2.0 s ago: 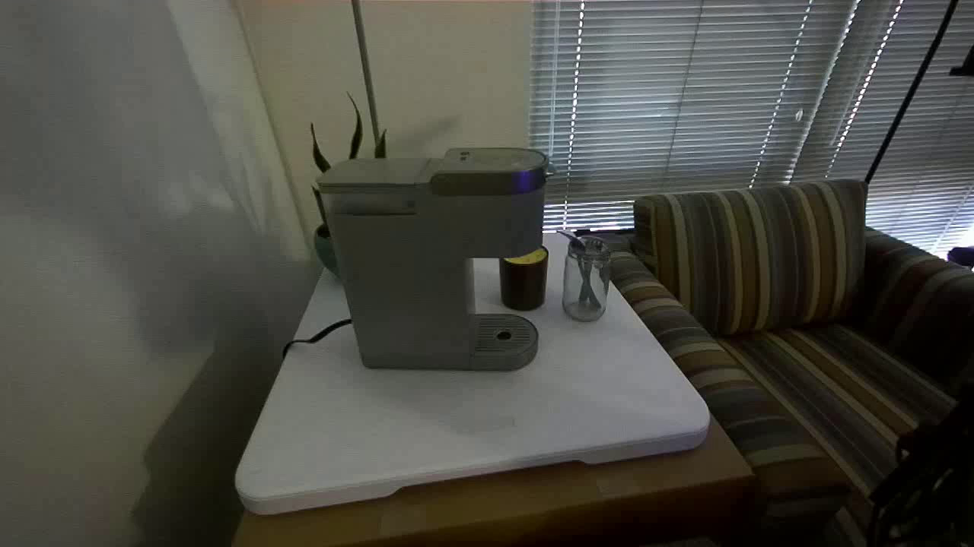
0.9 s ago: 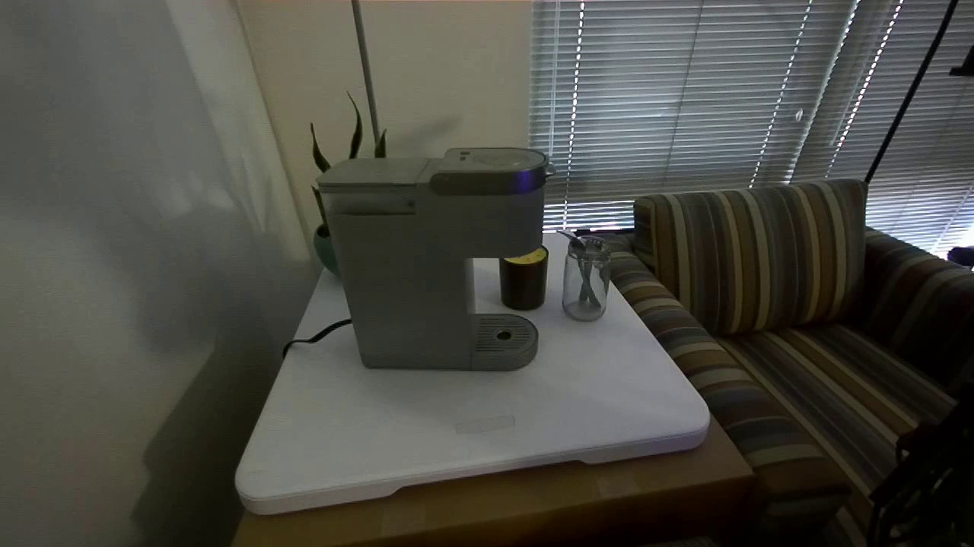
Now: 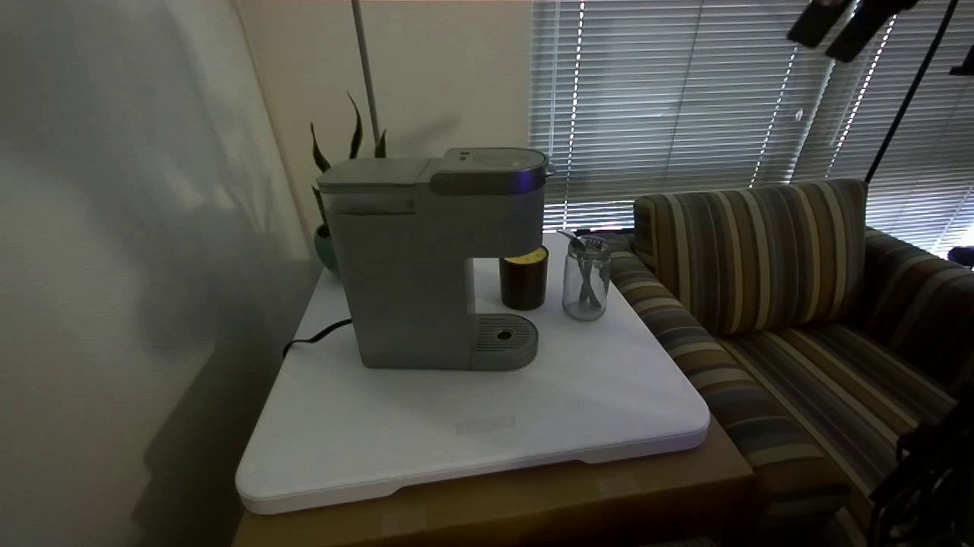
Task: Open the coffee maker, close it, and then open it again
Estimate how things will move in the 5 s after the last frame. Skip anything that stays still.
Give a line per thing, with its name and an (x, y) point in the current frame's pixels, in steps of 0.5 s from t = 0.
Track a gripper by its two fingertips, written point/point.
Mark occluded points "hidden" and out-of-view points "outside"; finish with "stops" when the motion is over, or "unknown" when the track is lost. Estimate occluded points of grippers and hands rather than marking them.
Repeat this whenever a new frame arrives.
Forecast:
gripper: (837, 56)/(807, 44) (751, 89)/(724, 65) (741, 98)/(708, 71) (661, 125)/(616, 98) (627, 91)/(584, 40) (606, 141)/(578, 80) (592, 265)/(560, 219) (594, 244)/(562, 204) (566, 205)/(542, 179) (546, 190)/(541, 184) (539, 173)/(539, 173)

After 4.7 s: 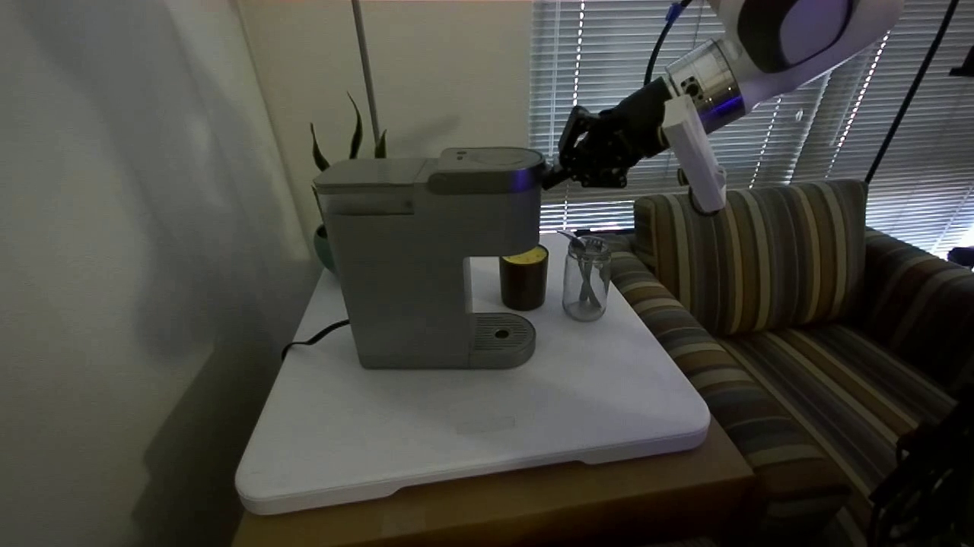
gripper: (540, 183)/(539, 183) (537, 152)/(537, 151) (537, 118)/(537, 117) (538, 116)/(537, 115) (530, 109)/(529, 108) (522, 97)/(521, 96) (509, 53)/(508, 52) (523, 65)/(522, 64) (563, 107)/(562, 107) (552, 138)/(552, 138) (539, 157)/(538, 156)

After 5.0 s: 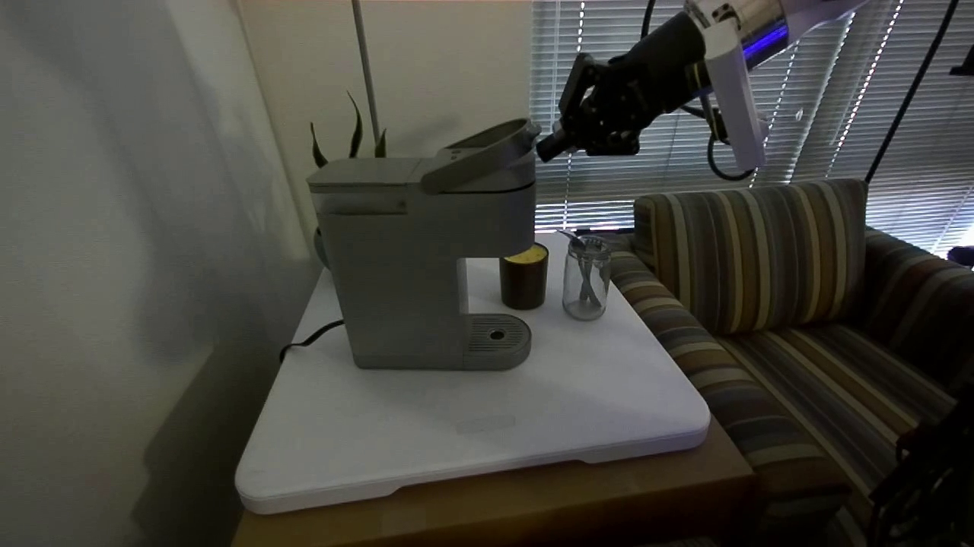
grey coffee maker lid with handle: (484, 158) (483, 157) (481, 155) (478, 148) (477, 143) (472, 139) (467, 134) (462, 129) (458, 127) stops
gripper: (539, 157)/(538, 156) (536, 155)/(535, 154) (531, 147)/(531, 146) (522, 130)/(522, 129) (516, 118)/(515, 117) (493, 89)/(493, 89) (474, 75)/(473, 74) (462, 70)/(462, 70) (451, 67)/(450, 67) (436, 65)/(436, 64) (434, 64)/(434, 63)

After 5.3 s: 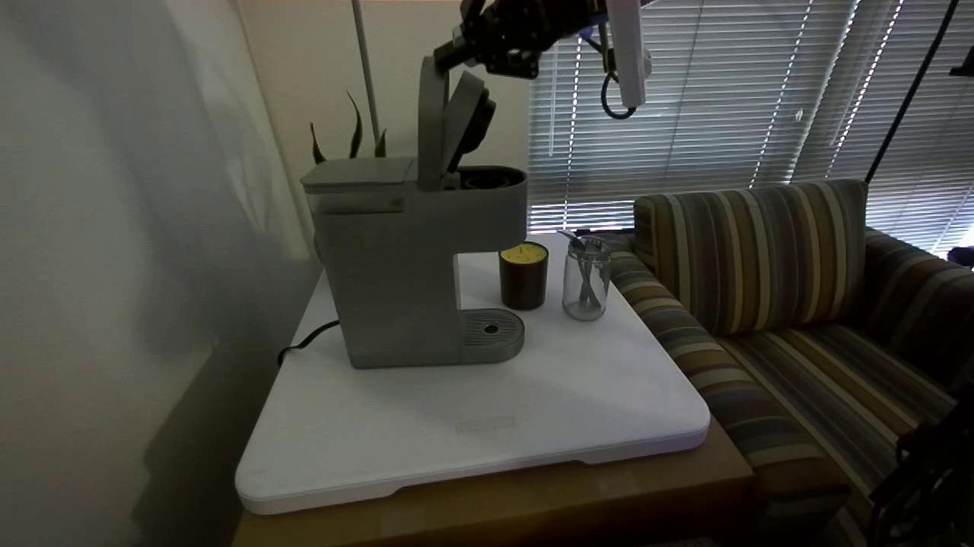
gripper: (434, 64)/(434, 64) (448, 66)/(448, 65) (475, 58)/(474, 58) (480, 40)/(480, 40) (469, 28)/(469, 27) (437, 38)/(436, 38) (418, 45)/(418, 45) (436, 54)/(435, 54) (421, 48)/(420, 48) (429, 73)/(429, 73) (441, 82)/(440, 82)

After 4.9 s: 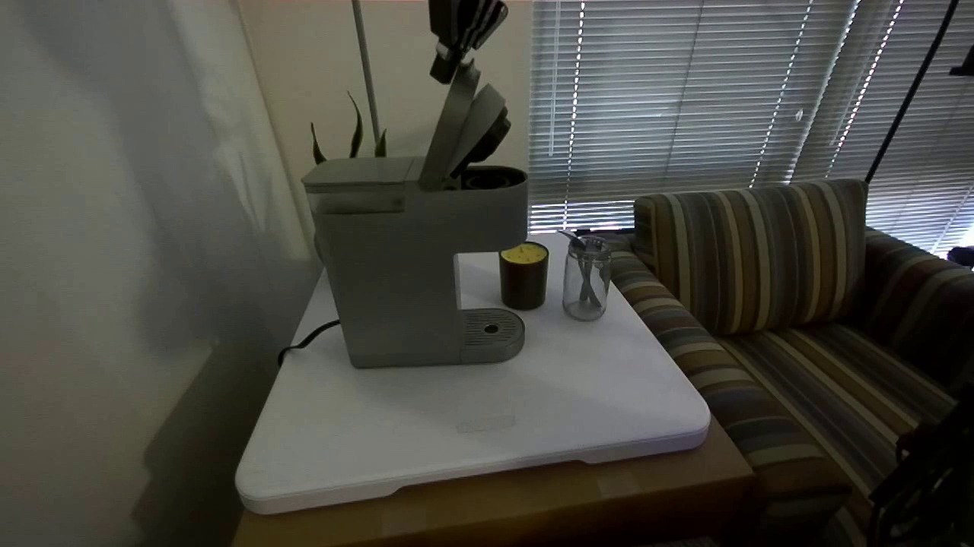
grey coffee maker lid with handle: (464, 129) (471, 138) (475, 143) (476, 144) (479, 150) stops
gripper: (438, 81)/(438, 81) (463, 92)/(463, 92) (472, 106)/(471, 106) (469, 112)/(469, 112) (487, 117)/(486, 117) (481, 117)/(480, 116) (469, 130)/(469, 130) (474, 124)/(474, 123) (482, 126)/(481, 126) (496, 133)/(495, 132) (498, 132)/(498, 132)

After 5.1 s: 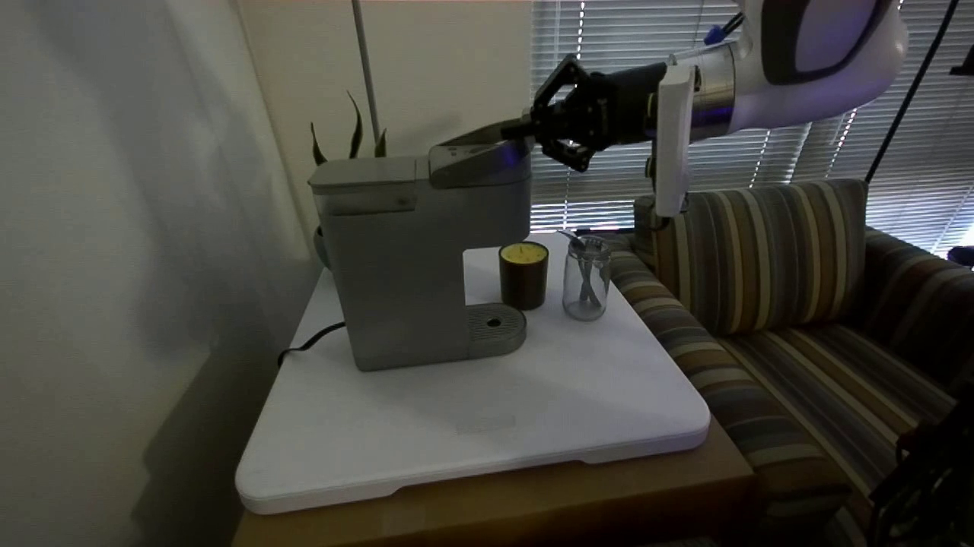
gripper: (500, 132)/(500, 131) (515, 144)/(515, 144) (515, 155)/(515, 154) (500, 159)/(500, 159) (492, 156)/(492, 155) (488, 119)/(488, 118) (539, 99)/(538, 99) (598, 137)/(598, 137) (657, 201)/(656, 201) (624, 163)/(624, 163) (579, 167)/(578, 167)

